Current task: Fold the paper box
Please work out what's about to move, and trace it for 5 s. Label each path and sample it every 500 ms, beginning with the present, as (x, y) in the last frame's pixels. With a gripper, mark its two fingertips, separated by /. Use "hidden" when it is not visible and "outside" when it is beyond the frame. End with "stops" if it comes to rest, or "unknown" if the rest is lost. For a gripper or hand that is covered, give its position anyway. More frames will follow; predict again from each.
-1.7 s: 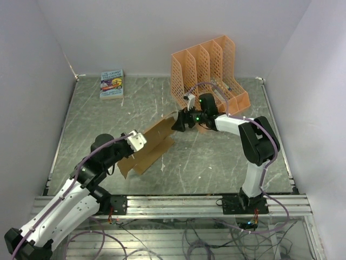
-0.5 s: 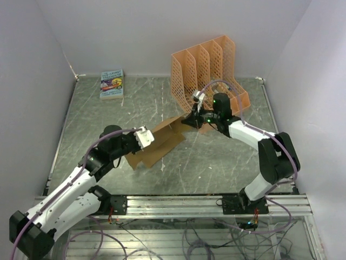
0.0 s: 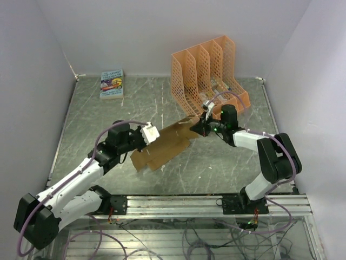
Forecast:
brown cardboard box: (163, 144) (167, 141) (170, 139) (173, 138) (173, 142) (172, 145) (175, 137) (175, 138) (176, 139) (170, 135) (160, 123)
robot's left gripper: (155, 136)/(155, 136) (157, 142)/(157, 142) (163, 135)/(163, 135) (167, 140)/(167, 140) (168, 143)/(168, 143) (167, 140)/(170, 147) (165, 127)/(170, 132) (162, 131)/(163, 131) (163, 133)/(163, 133) (156, 130)/(156, 130) (145, 121)/(145, 121)
robot's right gripper: (190, 129)/(190, 128) (192, 137)/(192, 136) (195, 125)/(195, 124) (197, 127)/(197, 126) (197, 130)/(197, 130) (198, 128)/(199, 128) (199, 128)/(199, 127) (199, 128)/(199, 127) (198, 129)/(199, 128) (190, 124)/(193, 113) (182, 143)/(184, 136)

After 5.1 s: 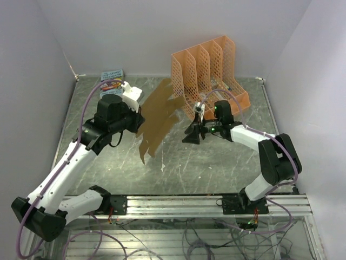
brown cardboard box: (158, 116) (157, 126) (158, 135) (163, 140) (164, 140) (166, 143) (168, 143) (165, 138) (158, 132) (151, 126) (160, 135)
robot's left gripper: (144, 120)/(144, 120) (144, 121)/(144, 121) (143, 129)/(143, 129) (148, 135)/(148, 135) (151, 137)/(151, 137) (151, 145)/(151, 145) (151, 144)/(151, 144) (147, 131)/(147, 131) (141, 119)/(141, 119) (141, 122)/(141, 122) (144, 129)/(144, 129)
robot's right gripper: (182, 140)/(184, 133) (180, 138)/(181, 136) (164, 134)/(165, 133) (165, 138)/(165, 137) (167, 137)/(167, 137) (169, 140)/(170, 140) (179, 135)/(182, 132) (186, 141)/(191, 137) (182, 123)/(188, 119) (184, 117)/(189, 112) (182, 123)/(187, 113)

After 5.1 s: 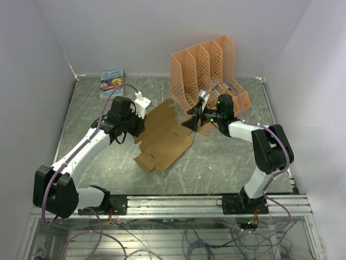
brown cardboard box: (162, 137) (163, 129) (166, 133) (169, 138) (169, 141) (169, 142) (167, 142) (165, 141) (164, 144) (163, 144) (162, 140)
robot's left gripper: (145, 130)/(145, 130) (145, 124)/(145, 124) (154, 132)/(154, 132) (155, 135)/(155, 135) (156, 137)/(156, 137) (158, 141)/(158, 141) (159, 143)/(159, 143) (154, 142)/(154, 142) (153, 146)/(153, 146) (152, 146)/(152, 146) (149, 140)/(149, 140)
robot's right gripper: (181, 124)/(186, 113) (192, 125)/(197, 111) (198, 127)/(204, 115) (202, 131)/(206, 121) (201, 130)/(203, 126) (198, 127)/(198, 127) (196, 132)/(197, 132) (194, 133)/(195, 133) (193, 136)/(193, 136) (190, 139)/(191, 138) (187, 140)/(187, 139)

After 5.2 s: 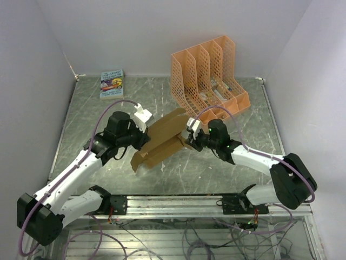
orange plastic file organizer: (208, 80) (208, 80) (208, 80) (208, 80) (208, 80) (208, 80) (208, 80) (208, 80) (211, 81) (219, 85) (219, 85)
robot's right gripper: (185, 142)/(185, 141) (185, 137)/(186, 136) (186, 136)/(187, 135) (184, 138)/(185, 137) (189, 141)/(193, 136) (198, 130)/(201, 125) (201, 125)/(201, 125) (199, 127)/(199, 127) (203, 127)/(203, 127) (221, 123)/(221, 123) (202, 123)/(203, 123)

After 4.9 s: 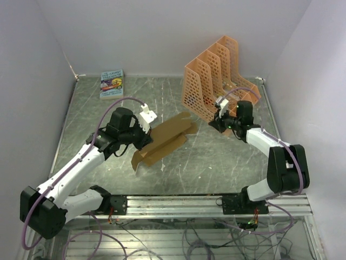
robot's right gripper: (208, 123)/(209, 123) (198, 120)/(198, 120) (194, 123)/(194, 122) (190, 131)/(190, 130) (192, 128)/(193, 127) (186, 120)/(187, 119) (187, 130)/(187, 129) (187, 134)/(188, 132) (188, 139)/(189, 137) (188, 142)/(189, 136) (188, 143)/(190, 137)

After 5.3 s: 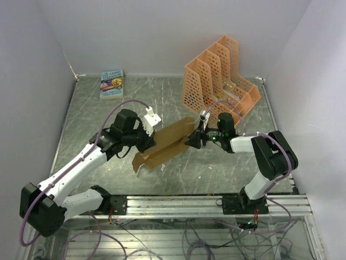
robot's right gripper: (185, 143)/(187, 137) (183, 145)/(187, 139) (183, 145)/(186, 139) (184, 147)/(187, 143) (182, 147)/(187, 140) (183, 143)/(186, 140) (183, 140)/(184, 139) (183, 138)/(184, 136) (183, 134)/(183, 134) (179, 134)/(181, 132) (179, 132)/(179, 132)

